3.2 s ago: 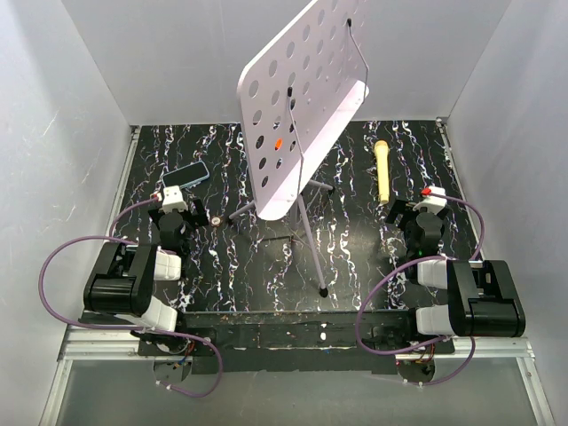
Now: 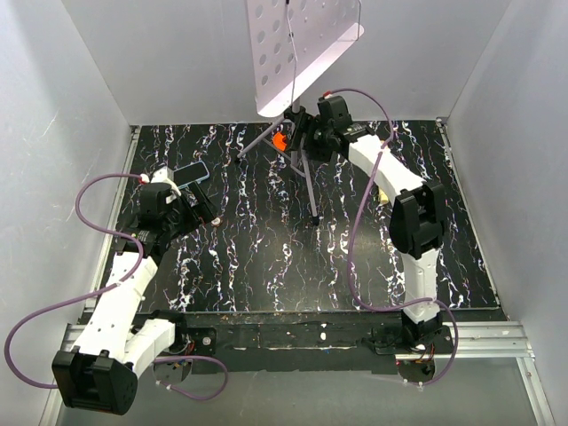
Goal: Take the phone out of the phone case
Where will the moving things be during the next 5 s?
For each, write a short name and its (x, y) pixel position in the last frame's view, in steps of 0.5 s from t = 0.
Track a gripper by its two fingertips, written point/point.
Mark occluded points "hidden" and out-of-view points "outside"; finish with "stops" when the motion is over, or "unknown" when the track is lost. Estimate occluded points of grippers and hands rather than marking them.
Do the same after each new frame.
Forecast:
black-screened smartphone: (186, 176) (186, 176) (186, 176) (185, 177) (185, 194) (193, 206) (199, 209) (195, 210) (217, 203) (252, 225) (279, 244)
light blue phone case: (186, 176) (186, 176) (186, 176) (185, 177) (185, 194) (193, 206) (199, 209) (195, 210) (217, 203) (253, 225) (280, 244)
robot's left gripper: (192, 221)/(218, 209) (204, 216)/(226, 197) (195, 163)/(207, 143) (188, 153)/(193, 133) (185, 178)/(196, 157) (180, 205)/(201, 189) (189, 216)/(216, 210) (188, 220)/(204, 211) (212, 212)/(227, 199) (267, 251)/(280, 235) (280, 255)/(292, 239)
robot's right gripper: (289, 148)/(310, 156) (312, 166)/(337, 172) (342, 250)/(359, 257) (357, 262)/(374, 269) (355, 259)/(371, 267) (350, 257)/(365, 264) (346, 253)/(361, 259) (345, 252)/(360, 258) (325, 258)/(343, 265) (279, 259)/(298, 257) (282, 252)/(294, 253)

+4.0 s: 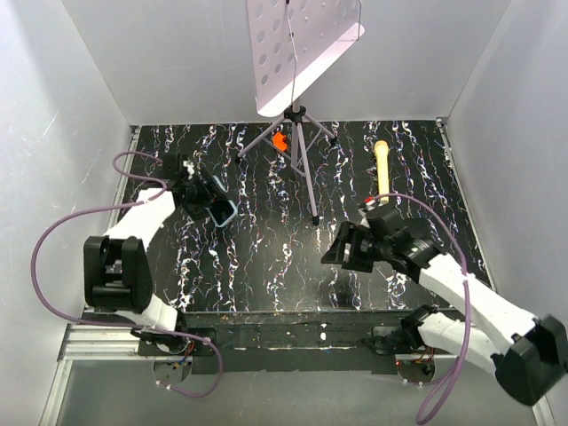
black-screened smartphone: (218, 202) (254, 227) (279, 244) (280, 241) (280, 232) (281, 233) (282, 236) (293, 237) (312, 232) (328, 224) (328, 224)
light blue phone case: (218, 202) (255, 227) (280, 244) (280, 241) (280, 232) (282, 233) (283, 236) (293, 237) (312, 232) (328, 224) (328, 224)
robot's left gripper: (215, 212)/(230, 199) (269, 251)/(281, 236) (280, 255)/(293, 239) (280, 254)/(293, 239) (273, 238)/(290, 239) (273, 232)/(285, 247) (272, 234)/(285, 249) (269, 234)/(286, 251) (274, 229)/(283, 229) (296, 235)/(297, 236) (302, 237)/(302, 238)
robot's right gripper: (322, 259)/(341, 265) (279, 259)/(297, 257) (282, 251)/(294, 253) (283, 252)/(294, 255) (301, 252)/(321, 254) (297, 221)/(313, 225) (278, 227)/(289, 231) (281, 230)/(284, 231) (335, 220)/(337, 220) stops

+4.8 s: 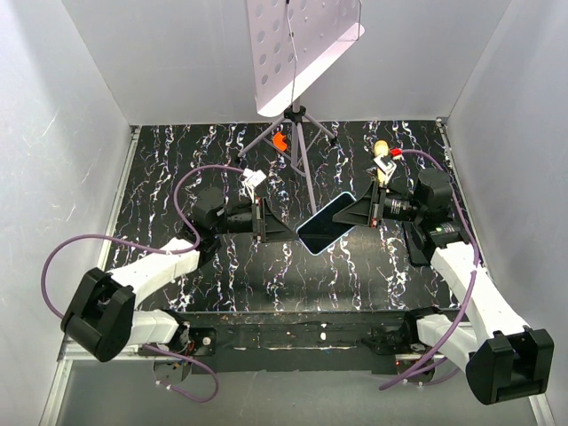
black-screened smartphone: (328, 223) (328, 225) (326, 229) (329, 217) (336, 209) (341, 200) (339, 192) (325, 189) (321, 193) (328, 199) (335, 192)
light blue phone case: (328, 223) (328, 225) (326, 229) (329, 217) (336, 209) (341, 200) (339, 192) (325, 189) (321, 193) (328, 199) (335, 192)
robot's left gripper: (298, 236)/(299, 237) (303, 239)/(303, 239) (299, 249)/(298, 249) (304, 240)/(303, 241) (314, 237)/(313, 239) (319, 228)/(318, 230) (317, 219)/(317, 221) (318, 211)/(318, 211) (310, 207)/(311, 208) (304, 223)/(311, 232) (308, 243)/(304, 247)
robot's right gripper: (334, 216)/(335, 216) (334, 219)/(334, 219) (332, 222)/(331, 221) (331, 208)/(330, 209) (332, 196)/(330, 196) (333, 184)/(331, 184) (328, 170)/(327, 170) (318, 164)/(318, 165) (318, 167)/(317, 170) (326, 175)/(326, 177) (330, 168)/(331, 169)

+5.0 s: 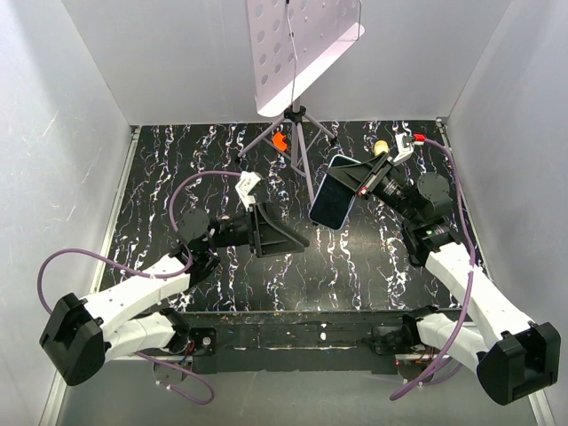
black-screened smartphone: (335, 192) (334, 191) (334, 191) (332, 192) (329, 197) (324, 202) (319, 203) (318, 205) (316, 205) (312, 204) (305, 189)
light blue phone case: (335, 192) (334, 191) (334, 191) (332, 192) (329, 197) (324, 202) (319, 203) (318, 205) (316, 205) (312, 204) (305, 189)
robot's left gripper: (308, 242)/(304, 246) (310, 224)/(308, 223) (313, 221)/(313, 220) (317, 219)/(317, 217) (324, 228)/(324, 226) (322, 232)/(322, 231) (321, 235)/(321, 235) (321, 237)/(322, 236) (319, 235)/(320, 234) (314, 228)/(315, 228) (312, 210)/(312, 210)
robot's right gripper: (330, 168)/(331, 169) (329, 167)/(329, 168) (329, 167)/(329, 169) (330, 166)/(330, 168) (323, 173)/(324, 174) (312, 182)/(312, 183) (304, 185)/(304, 186) (303, 187)/(303, 188) (301, 188)/(302, 188) (297, 188)/(298, 188) (294, 206)/(300, 208)

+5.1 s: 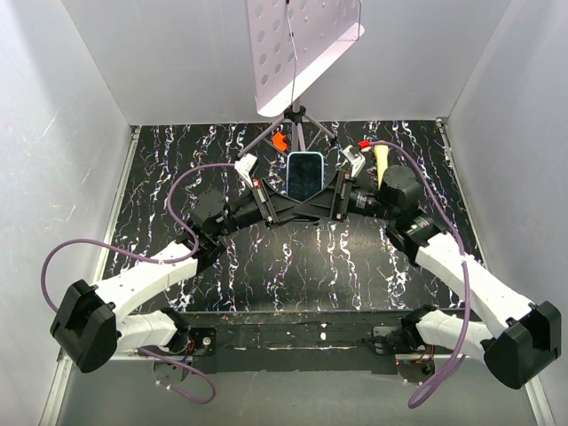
black-screened smartphone: (304, 187) (289, 177) (281, 175) (287, 173) (242, 175) (193, 182) hidden hidden hidden hidden hidden
light blue phone case: (304, 187) (290, 177) (282, 175) (292, 172) (335, 214) (337, 223) (343, 239) (340, 246) (338, 243) (339, 239) (334, 242)
robot's left gripper: (311, 207)/(311, 207) (299, 189)/(299, 189) (294, 185)/(294, 185) (293, 184)/(293, 183) (259, 185)/(260, 184) (199, 177)/(199, 175) (177, 172)/(177, 171) (184, 177)/(183, 176) (190, 180)/(182, 159) (190, 199)/(184, 174) (190, 193)/(187, 166)
robot's right gripper: (297, 208)/(303, 209) (307, 210)/(313, 211) (303, 195)/(307, 197) (304, 191)/(305, 192) (342, 233)/(344, 233) (348, 239)/(350, 240) (354, 257)/(356, 258) (351, 262)/(353, 263) (348, 259)/(350, 260) stops

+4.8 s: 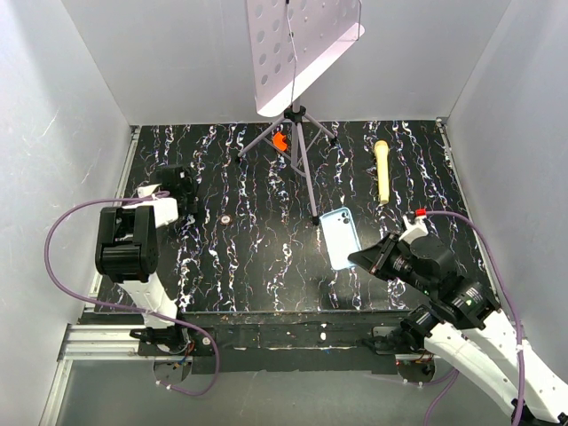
light blue phone case: (341, 239) (325, 246) (302, 241) (280, 238) (273, 238) stops
all-black smartphone: hidden (419, 241) (419, 241) (419, 241) (419, 241) (419, 241) (419, 241) (405, 243) (393, 235) stops
robot's left gripper: (193, 198)/(188, 172) (190, 180)/(199, 154) (207, 190)/(231, 178) (207, 188)/(232, 177) (212, 187)/(236, 177) (228, 189)/(250, 182) stops
robot's right gripper: (352, 256)/(353, 257) (338, 262)/(340, 262) (312, 259)/(313, 260) (281, 229)/(291, 239) (317, 244)/(337, 256) (424, 222)/(439, 239) (441, 236)/(448, 240) (424, 245)/(434, 249) (393, 219)/(413, 237) (393, 219)/(408, 242) (392, 220)/(407, 243)

